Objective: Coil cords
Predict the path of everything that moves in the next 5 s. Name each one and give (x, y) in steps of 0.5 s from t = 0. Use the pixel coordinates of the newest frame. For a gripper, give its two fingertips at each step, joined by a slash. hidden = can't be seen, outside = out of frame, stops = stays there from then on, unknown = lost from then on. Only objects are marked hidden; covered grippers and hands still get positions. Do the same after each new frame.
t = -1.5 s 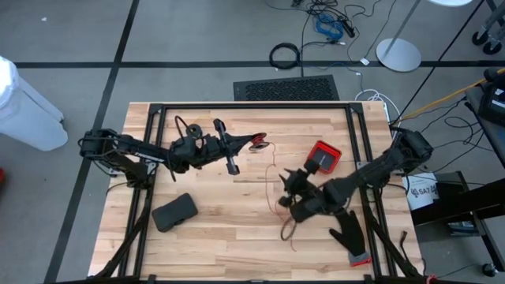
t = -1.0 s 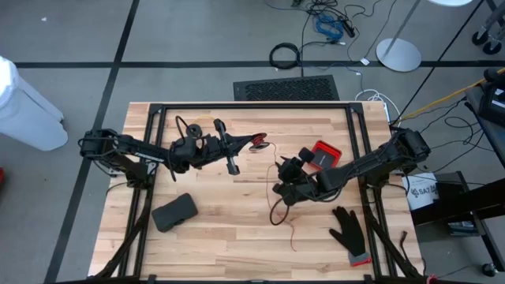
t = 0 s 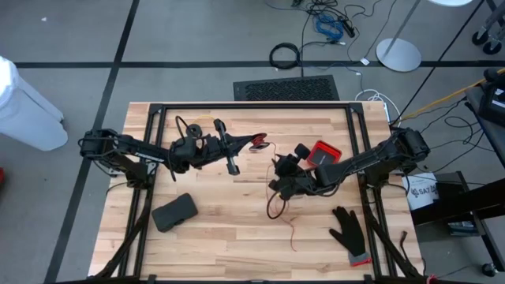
spool of red wire: (259, 142) (259, 142) (260, 141) (260, 142) (260, 144) (259, 147) (259, 150) stops
robot's left gripper: (251, 137)/(251, 137) (251, 137)/(251, 137) (252, 136)/(252, 136) (254, 138)/(254, 138) (254, 139)/(254, 139) (255, 143)/(255, 143) (255, 146)/(255, 146) stops
robot's right gripper: (273, 159)/(276, 155) (268, 157)/(268, 157) (254, 156)/(255, 156) (251, 153)/(251, 153) (247, 156)/(247, 156) (265, 149)/(265, 149) (278, 147)/(278, 147) (283, 147)/(283, 147) (277, 150)/(277, 150) (277, 156)/(279, 154) (269, 165)/(271, 162)

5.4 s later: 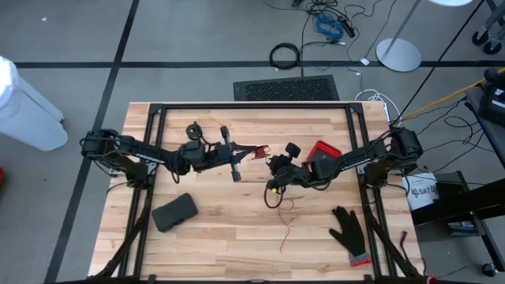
thin red wire: (279, 201) (279, 201) (279, 201) (279, 201) (278, 201) (278, 200) (276, 199) (275, 198) (276, 193) (278, 189) (278, 189)
robot's right gripper: (267, 163)/(269, 160) (266, 161)/(268, 158) (263, 160)/(265, 157) (261, 167)/(263, 163) (262, 160)/(264, 156) (261, 156)/(261, 156) (253, 155)/(253, 155) (247, 160)/(247, 160) (271, 151)/(271, 151) (276, 149)/(276, 149) (275, 156)/(275, 156)

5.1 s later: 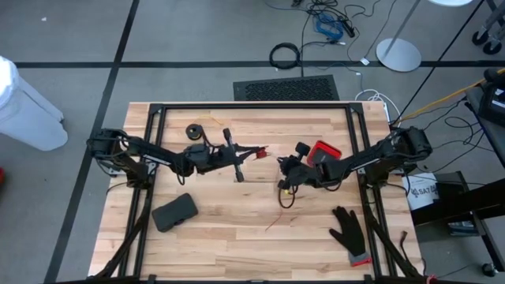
thin red wire: (278, 189) (276, 190) (276, 191) (276, 191) (276, 191) (272, 189) (269, 186) (275, 180) (281, 176) (284, 173) (288, 171)
robot's right gripper: (277, 158)/(277, 158) (277, 162)/(279, 160) (272, 164)/(274, 161) (269, 159)/(271, 156) (267, 156)/(267, 156) (252, 158)/(252, 158) (248, 163)/(248, 163) (268, 154)/(268, 154) (282, 148)/(282, 148) (284, 155)/(284, 155) (282, 164)/(283, 163)

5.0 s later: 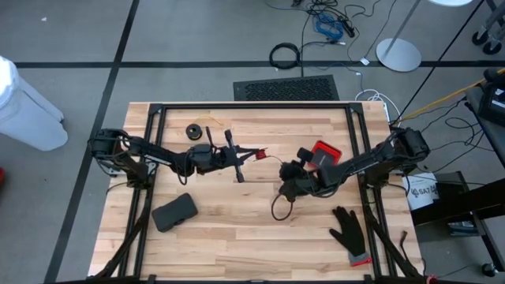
thin red wire: (288, 171) (290, 171) (291, 170) (287, 172) (271, 176) (267, 177) (266, 177) (271, 173) stops
robot's right gripper: (282, 164)/(283, 163) (284, 162)/(285, 161) (284, 158)/(284, 158) (279, 159)/(279, 159) (255, 161)/(255, 161) (251, 160)/(251, 160) (247, 161)/(247, 161) (268, 153)/(268, 153) (283, 145)/(283, 145) (281, 159)/(282, 156) (273, 169)/(275, 164)

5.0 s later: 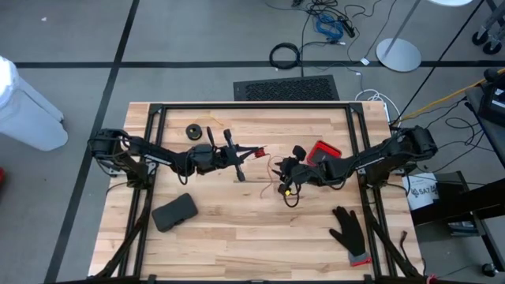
thin red wire: (270, 172) (269, 172) (269, 173) (261, 172) (259, 169) (265, 165) stops
robot's right gripper: (273, 169)/(275, 164) (270, 167)/(272, 162) (268, 164)/(268, 164) (245, 165)/(245, 165) (247, 161)/(247, 161) (253, 158)/(253, 158) (274, 149)/(274, 149) (277, 152)/(278, 150) (273, 164)/(275, 160) (265, 163)/(267, 160) (262, 163)/(264, 160)

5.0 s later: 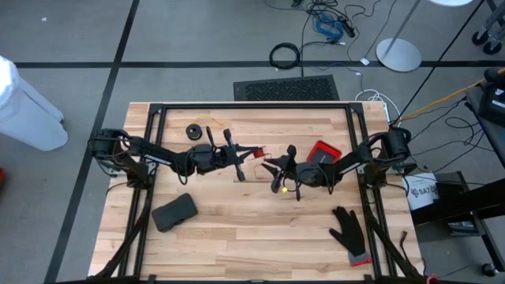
thin red wire: (262, 163) (263, 163) (263, 163) (262, 164) (258, 168) (256, 170) (256, 184) (263, 187) (264, 169) stops
robot's right gripper: (262, 163)/(264, 160) (262, 166)/(263, 162) (257, 166)/(259, 163) (256, 170)/(257, 166) (234, 175)/(235, 173) (237, 186)/(237, 185) (241, 219)/(241, 209) (255, 250)/(254, 242) (265, 250)/(265, 240) (279, 245)/(282, 234) (277, 192)/(284, 184)

